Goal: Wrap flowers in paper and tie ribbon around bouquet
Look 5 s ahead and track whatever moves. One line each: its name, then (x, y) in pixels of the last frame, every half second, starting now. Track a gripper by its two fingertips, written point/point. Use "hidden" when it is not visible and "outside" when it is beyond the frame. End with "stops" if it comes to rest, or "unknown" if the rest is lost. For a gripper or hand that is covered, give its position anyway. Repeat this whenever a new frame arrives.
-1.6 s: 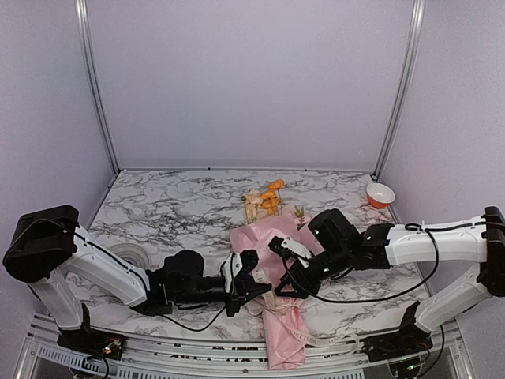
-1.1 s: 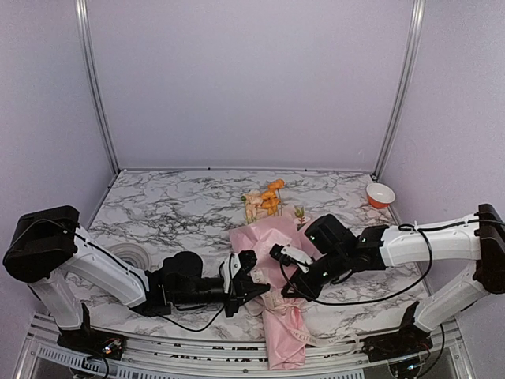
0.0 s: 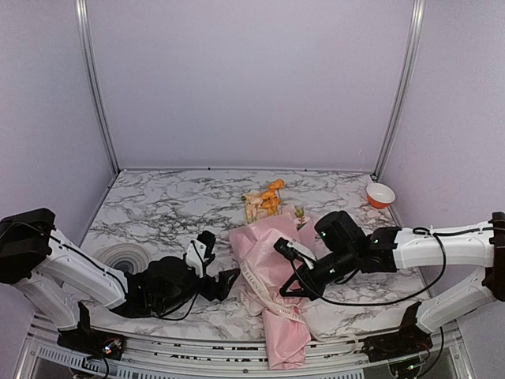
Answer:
cream printed ribbon: (278, 308) (278, 307) (278, 307) (279, 305) (281, 302) (283, 300) (285, 299) (287, 297) stops
robot's left gripper: (215, 257)/(239, 271) (274, 284)/(282, 304) (284, 315)/(284, 324) (284, 303)/(285, 310) (283, 295)/(286, 307) (285, 296)/(285, 296) (279, 284)/(279, 284) (277, 282)/(277, 282) stops
robot's right gripper: (281, 293)/(281, 293) (282, 291)/(282, 291) (283, 290)/(283, 290) (283, 290)/(283, 290) (283, 290)/(283, 290) (285, 291)/(285, 291) (284, 294)/(286, 291) (287, 272)/(293, 265) (285, 280)/(286, 279) (279, 289)/(283, 284) (281, 287)/(284, 283)

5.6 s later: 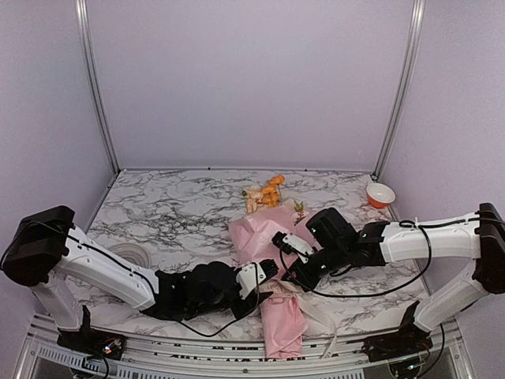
pink paper-wrapped bouquet: (273, 257) (273, 257) (273, 257) (273, 257) (273, 257) (273, 257) (273, 257) (272, 257) (267, 254) stops
cream printed ribbon: (288, 295) (286, 295) (285, 295) (285, 295) (281, 294) (275, 293) (268, 295) (268, 294) (260, 293) (258, 290) (258, 287)
robot's left gripper: (263, 279)/(272, 294) (223, 259)/(242, 275) (228, 273)/(241, 285) (242, 282)/(242, 282) (230, 295)/(230, 295) (226, 291)/(226, 291) (229, 281)/(229, 281) (235, 259)/(235, 259) (212, 268)/(212, 268) (209, 266)/(209, 266) (206, 264)/(206, 264)
robot's right gripper: (283, 281)/(283, 281) (285, 277)/(285, 277) (285, 276)/(285, 276) (285, 275)/(285, 275) (306, 279)/(306, 279) (321, 286)/(321, 286) (305, 317)/(305, 317) (311, 322)/(311, 322) (311, 320)/(311, 320) (311, 318)/(311, 318) (315, 315)/(315, 315)

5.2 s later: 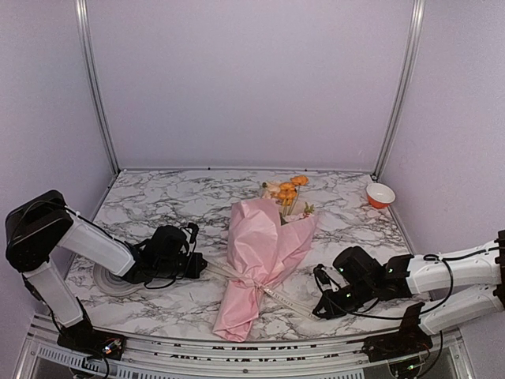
cream printed ribbon: (258, 286) (257, 285) (256, 285) (256, 285) (255, 285) (253, 285) (250, 285) (249, 285) (248, 285) (246, 285) (244, 286)
robot's left gripper: (205, 264)/(205, 264) (197, 262)/(211, 264) (231, 255)/(245, 265) (255, 288)/(266, 298) (255, 297)/(259, 300) (249, 292)/(249, 292) (209, 293)/(209, 293) (189, 301)/(195, 304) (186, 269)/(204, 281) (204, 262)/(218, 282) (219, 264)/(225, 276)
robot's right gripper: (315, 315)/(315, 315) (313, 308)/(313, 308) (310, 304)/(310, 304) (309, 304)/(309, 303) (309, 303)/(309, 303) (297, 289)/(308, 285) (272, 267)/(281, 262) (283, 309)/(299, 294) (275, 317)/(291, 298) (270, 310)/(280, 298) (274, 304)/(274, 303)

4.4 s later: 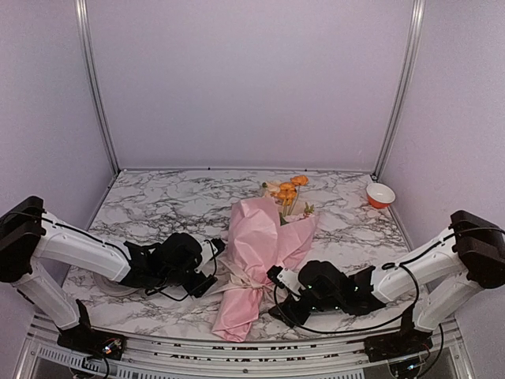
cream printed ribbon: (247, 285) (244, 286) (242, 286) (241, 285) (240, 284) (246, 286) (254, 288) (262, 290) (267, 289) (270, 288) (272, 287)
robot's left gripper: (200, 261)/(216, 280) (215, 261)/(225, 280) (226, 262)/(226, 262) (213, 255)/(213, 255) (204, 253)/(204, 253) (203, 252)/(203, 252) (221, 271)/(221, 271) (233, 286)/(233, 286) (250, 288)/(250, 288) (215, 272)/(230, 294) (223, 275)/(234, 306)
robot's right gripper: (269, 313)/(282, 296) (273, 306)/(276, 301) (276, 305)/(276, 305) (276, 315)/(276, 315) (274, 326)/(274, 326) (275, 330)/(275, 330) (273, 331)/(284, 320) (307, 270)/(319, 268) (301, 237)/(310, 237) (320, 269)/(334, 266) (314, 298)/(336, 291)

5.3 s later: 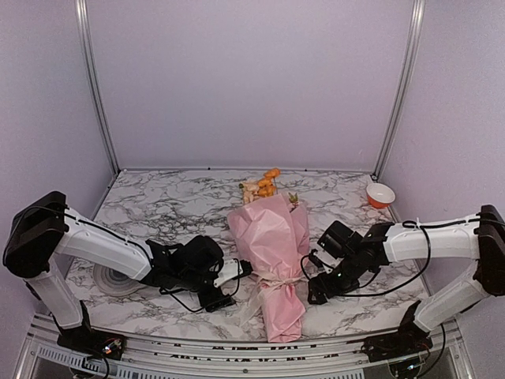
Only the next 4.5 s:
pink paper-wrapped bouquet: (271, 248) (271, 248) (272, 246) (268, 241) (267, 241) (267, 241) (267, 240) (265, 236) stops
cream printed ribbon: (271, 287) (268, 285) (267, 280) (257, 276) (258, 277) (262, 277) (272, 278) (268, 274) stops
robot's left gripper: (226, 280)/(234, 304) (232, 292)/(232, 292) (221, 251)/(221, 251) (211, 252)/(211, 252) (207, 251)/(223, 260) (217, 249)/(228, 257) (242, 264)/(252, 273) (224, 242)/(245, 260) (129, 208)/(160, 209) (91, 229)/(120, 223)
robot's right gripper: (309, 302)/(331, 293) (311, 291)/(314, 290) (309, 299)/(309, 299) (297, 312)/(297, 312) (295, 304)/(310, 298) (311, 261)/(324, 259) (289, 246)/(301, 244) (321, 214)/(338, 215) (371, 199)/(398, 206) (373, 206)/(400, 213)

